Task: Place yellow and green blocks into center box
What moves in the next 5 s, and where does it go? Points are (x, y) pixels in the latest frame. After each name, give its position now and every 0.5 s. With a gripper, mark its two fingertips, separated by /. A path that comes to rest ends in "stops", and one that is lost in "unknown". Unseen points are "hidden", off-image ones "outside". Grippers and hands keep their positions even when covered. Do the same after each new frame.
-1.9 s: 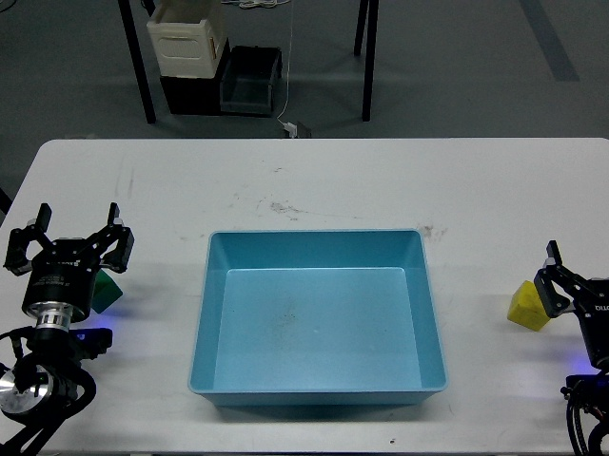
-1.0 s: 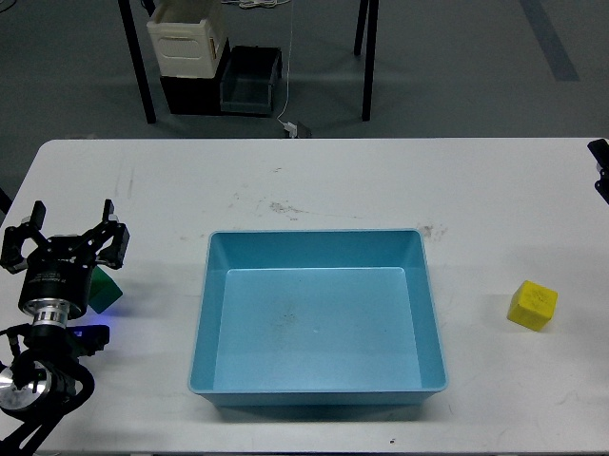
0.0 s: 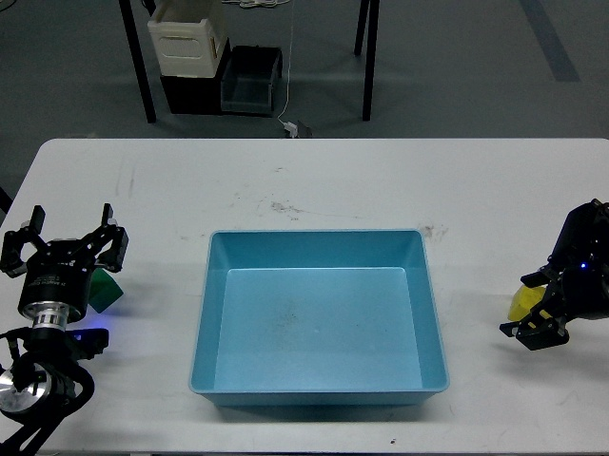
yellow block: (532, 305) (547, 303) (542, 280) (541, 272) (541, 272) (540, 272) (538, 274) (533, 268) (449, 219) (346, 227) (337, 296)
robot's left gripper: (49, 207)/(111, 206) (52, 210)/(114, 208) (52, 212)/(114, 210) (55, 213)/(117, 211) (56, 213)/(117, 211) (52, 212)/(113, 209) (50, 215)/(112, 212) (48, 214)/(109, 210) (46, 213)/(108, 210) outside/(60, 185) outside
robot's right gripper: (506, 327)/(526, 283) (517, 328)/(537, 285) (502, 297)/(526, 255) (549, 286)/(578, 247) (564, 294)/(595, 257) (526, 288)/(554, 252) (523, 295)/(549, 260) (528, 287)/(533, 281) (464, 184)/(464, 184) (335, 228)/(335, 226) (340, 326)/(343, 273)

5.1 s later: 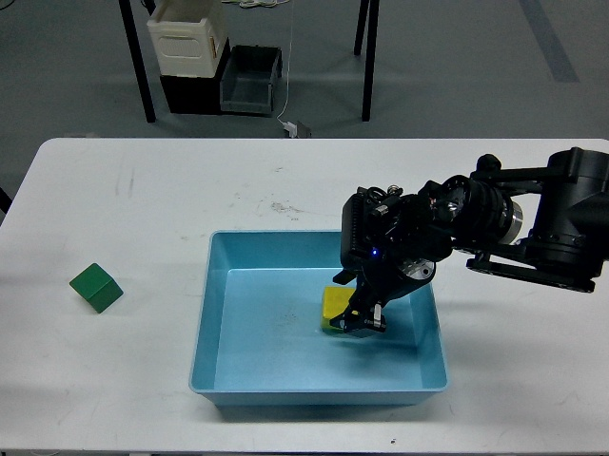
green block: (96, 288) (96, 288) (96, 288) (96, 288) (96, 288) (96, 288) (111, 248) (159, 188) (247, 218) (272, 273) (281, 297)
robot's left gripper: outside outside/(10, 45) (130, 159)/(92, 144) (127, 260)/(98, 220) (102, 292)/(74, 253) (115, 289)/(91, 258) (108, 281)/(98, 268) (164, 171)/(152, 161) (279, 209)/(271, 191) (291, 279)/(284, 249) (292, 294)/(279, 245)
robot's right gripper: (336, 327)/(341, 275) (257, 193)/(287, 160) (410, 85)/(417, 100) (607, 116)/(580, 148) outside/(605, 189) outside/(607, 200) outside outside outside outside outside/(595, 229)

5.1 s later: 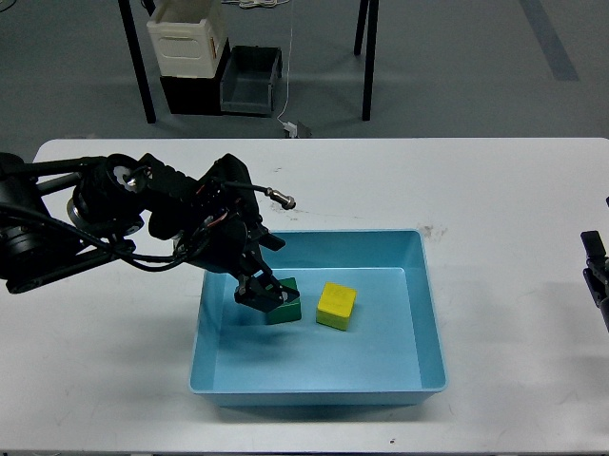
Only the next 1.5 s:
robot's left gripper: (301, 280)/(285, 232) (276, 99)/(276, 139) (112, 113)/(170, 151) (72, 168)/(135, 175)
robot's right gripper: outside/(588, 231) (592, 164)/(530, 195) (604, 189)/(530, 204) (588, 239)/(521, 245)

